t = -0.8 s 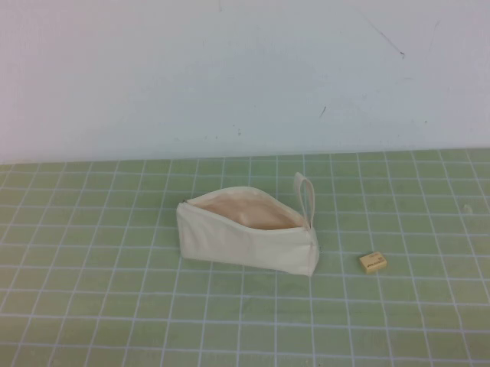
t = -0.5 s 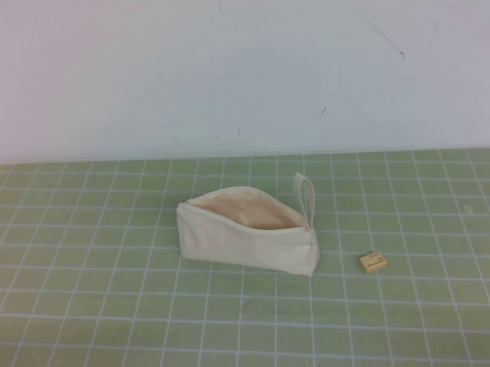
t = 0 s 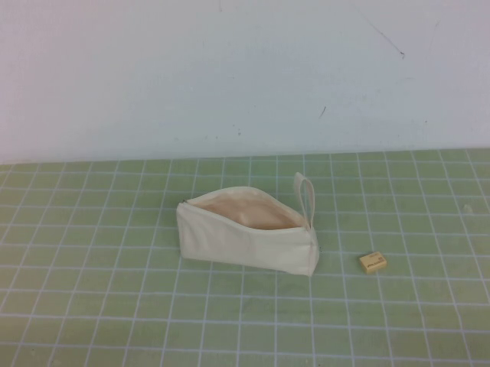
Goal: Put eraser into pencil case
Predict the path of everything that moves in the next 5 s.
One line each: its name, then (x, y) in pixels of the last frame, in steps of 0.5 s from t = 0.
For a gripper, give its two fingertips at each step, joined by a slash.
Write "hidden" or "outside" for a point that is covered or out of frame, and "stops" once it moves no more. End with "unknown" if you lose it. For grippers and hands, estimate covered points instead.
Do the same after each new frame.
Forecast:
robot's right gripper: outside outside outside outside outside (398, 264)/(399, 263) (356, 265)/(382, 241) (360, 273)/(373, 261) (372, 201)/(380, 185) (269, 174)/(275, 160) (236, 174)/(245, 154)

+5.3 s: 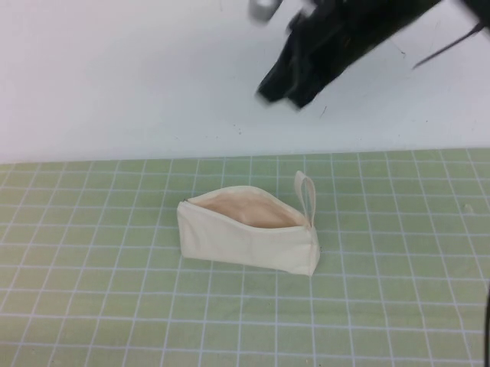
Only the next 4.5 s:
robot's right gripper: (268, 93)/(268, 91) (414, 87)/(414, 87) (470, 249)/(470, 248) outside outside outside outside outside stops

